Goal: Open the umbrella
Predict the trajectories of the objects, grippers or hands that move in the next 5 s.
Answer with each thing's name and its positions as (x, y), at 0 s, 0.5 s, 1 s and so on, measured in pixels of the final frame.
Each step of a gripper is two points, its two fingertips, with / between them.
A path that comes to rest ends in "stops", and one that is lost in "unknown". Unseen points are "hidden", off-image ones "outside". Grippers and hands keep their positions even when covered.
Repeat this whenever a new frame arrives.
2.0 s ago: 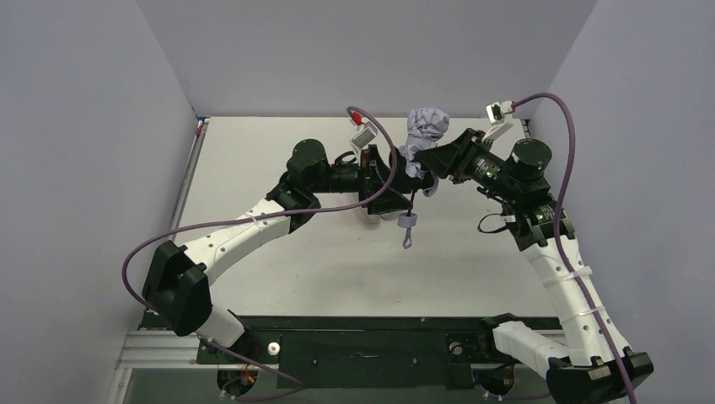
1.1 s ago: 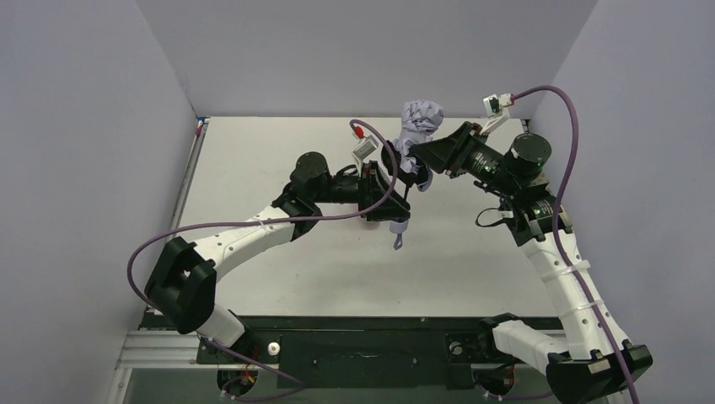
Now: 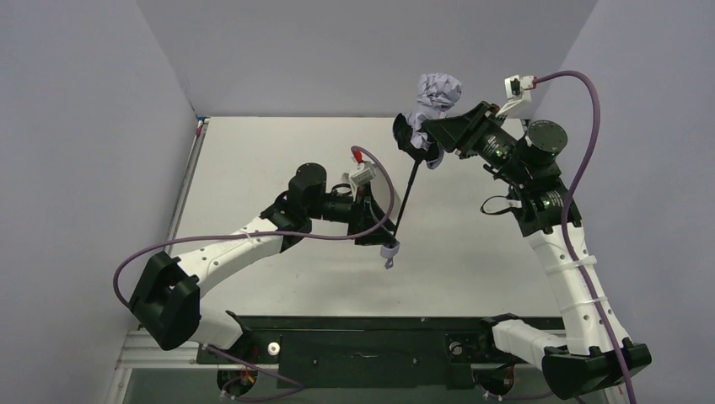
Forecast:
lavender folding umbrella: (425, 136) (429, 131) (432, 126) (430, 126) (427, 131) (428, 130) (430, 128) (424, 127) (412, 151) (407, 157) (403, 157)
robot's left gripper: (396, 229)/(397, 240) (388, 238)/(389, 252) (381, 250)/(381, 267) (374, 261)/(374, 280) (373, 262)/(371, 283) (374, 263)/(373, 284) (377, 263)/(375, 283) (382, 231)/(388, 257) (386, 156)/(403, 185) (394, 141)/(419, 170) (396, 143)/(415, 162)
robot's right gripper: (426, 121)/(433, 122) (433, 111)/(440, 111) (437, 102)/(444, 103) (434, 100)/(441, 102) (431, 105)/(437, 106) (434, 103)/(440, 105) (435, 101)/(441, 103) (428, 104)/(435, 105) (415, 129)/(422, 129) (408, 138)/(416, 138) (405, 140)/(413, 139)

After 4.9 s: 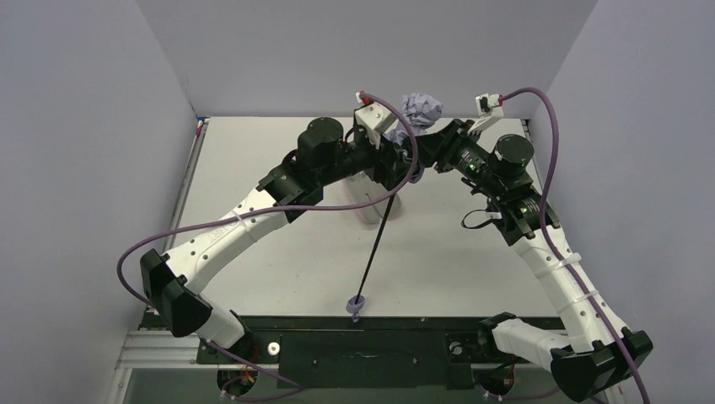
lavender folding umbrella: (404, 158) (400, 154) (386, 164) (387, 164) (389, 165) (391, 167) (388, 165) (377, 159) (369, 163) (368, 169) (372, 175)
robot's left gripper: (393, 141)/(416, 165) (400, 147)/(405, 152) (386, 154)/(392, 158) (388, 155)/(394, 160) (390, 155)/(396, 161) (389, 160)/(396, 166) (391, 164)/(397, 170) (380, 149)/(386, 154) (376, 159)/(379, 169) (377, 175)/(374, 183) (385, 177)/(383, 186)
robot's right gripper: (405, 140)/(413, 139) (406, 141)/(414, 141) (428, 135)/(439, 135) (406, 144)/(414, 144) (402, 147)/(404, 147) (414, 155)/(416, 154) (421, 162)/(428, 161) (428, 163)/(449, 161) (455, 155)/(478, 154) (413, 181)/(434, 172) (394, 208)/(413, 192)

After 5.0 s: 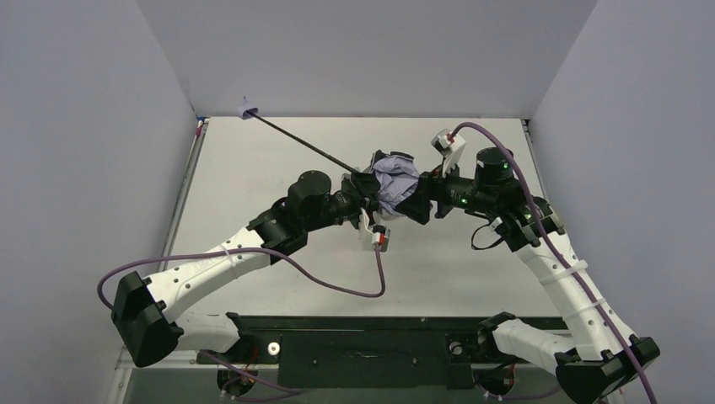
lavender folding umbrella: (372, 175) (375, 181) (378, 188) (380, 195) (378, 181) (364, 125) (350, 82) (352, 61) (343, 48) (338, 45) (346, 53)
robot's left gripper: (385, 177)/(383, 186) (386, 166)/(386, 199) (362, 163)/(364, 203) (347, 193)/(343, 222) (353, 211)/(353, 215) (332, 141)/(334, 141) (351, 94)/(354, 94) (370, 86)/(373, 86) (365, 73)/(367, 73) (360, 68)/(362, 68) (367, 74)/(369, 73)
robot's right gripper: (396, 207)/(412, 194) (413, 198)/(416, 196) (415, 202)/(417, 200) (416, 208)/(418, 205) (414, 209)/(418, 204) (476, 116)/(494, 118) (415, 163)/(432, 160) (347, 159)/(365, 153) (332, 150)/(346, 143) (339, 137)/(347, 133) (346, 126)/(349, 125)

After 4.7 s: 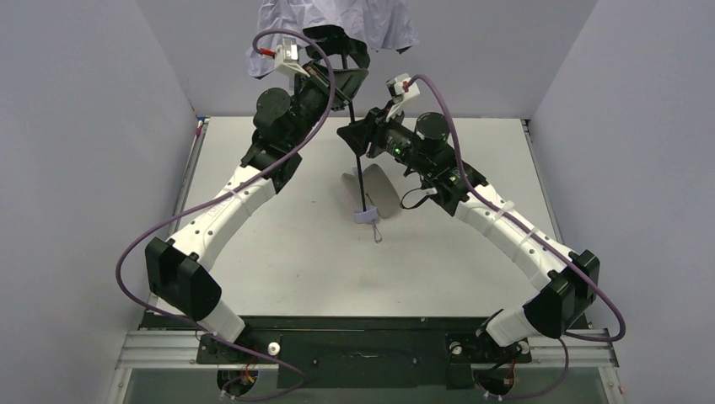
lavender folding umbrella: (338, 48) (353, 58) (391, 51) (424, 38) (413, 44) (402, 53) (399, 55) (381, 54) (373, 63) (350, 94) (344, 119)
robot's left gripper: (364, 70)/(366, 69) (367, 77)/(369, 76) (311, 99)/(335, 105) (309, 144)/(332, 163) (325, 145)/(347, 173) (341, 136)/(360, 176) (371, 78)/(385, 96) (389, 74)/(403, 87) (392, 85)/(410, 114) (375, 130)/(372, 157) (395, 153)/(387, 168)
robot's right gripper: (340, 129)/(350, 124) (347, 129)/(350, 127) (406, 120)/(409, 121) (434, 101)/(436, 102) (436, 99)/(438, 100) (401, 132)/(403, 132) (395, 117)/(397, 116) (390, 121)/(393, 120) (387, 134)/(390, 132) (380, 167)/(382, 166) (375, 189)/(377, 189)

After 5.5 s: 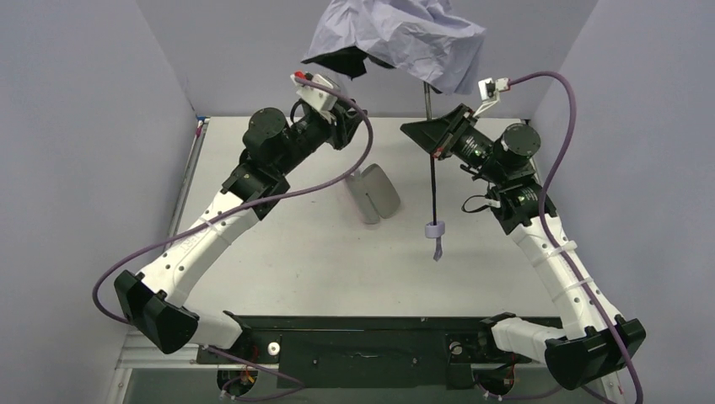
lavender folding umbrella: (401, 60) (382, 58) (362, 59) (384, 65) (351, 74) (343, 111) (352, 141) (356, 166) (375, 164) (402, 135) (409, 173)
grey clamshell case: (371, 194) (371, 194) (371, 194) (371, 194) (371, 194) (371, 194) (371, 194) hidden hidden (356, 215) hidden
robot's left gripper: (357, 103)/(367, 111) (400, 51)/(409, 55) (411, 33)/(419, 34) (426, 36)/(432, 38) (385, 62)/(390, 62) (374, 97)/(378, 94) (385, 134)/(390, 130) (381, 147)/(386, 144) (333, 112)/(356, 107) (282, 78)/(311, 86) (335, 102)/(359, 142)
robot's right gripper: (402, 126)/(403, 126) (390, 118)/(392, 118) (377, 133)/(378, 132) (385, 148)/(388, 147) (379, 161)/(398, 145) (398, 187)/(421, 146) (358, 194)/(357, 165) (346, 180)/(345, 177) (382, 149)/(384, 145) (526, 54)/(531, 55) (415, 98)/(419, 97)

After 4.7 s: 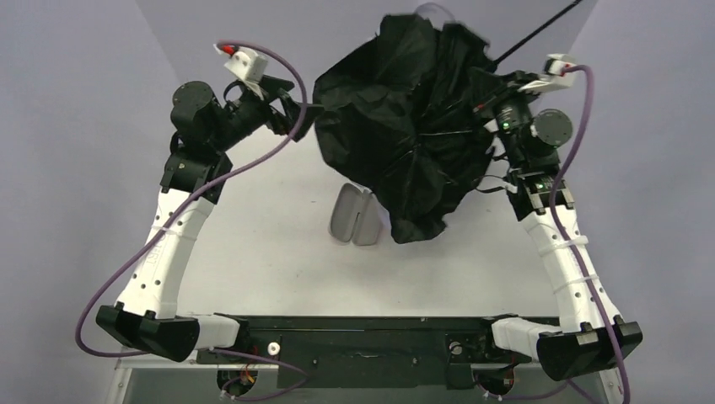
lavender folding umbrella: (411, 123) (408, 198) (405, 206) (391, 202) (386, 199) (375, 195) (366, 187) (372, 179) (369, 179) (346, 170) (309, 124)
robot's left gripper: (292, 83)/(323, 106) (343, 112)/(363, 153) (393, 165)/(396, 178) (377, 172)/(382, 185) (402, 136)/(407, 151) (402, 150)/(404, 156) (390, 155)/(393, 163) (393, 145)/(396, 154) (397, 146)/(398, 149) (380, 136)/(381, 139) (350, 90)/(352, 94)
robot's right gripper: (471, 69)/(475, 69) (405, 118)/(410, 116) (409, 137)/(414, 135) (409, 132)/(413, 130) (400, 126)/(404, 124) (396, 123)/(400, 121) (389, 132)/(393, 130) (395, 120)/(399, 118) (399, 115)/(404, 113) (402, 129)/(416, 120) (425, 170)/(458, 151)

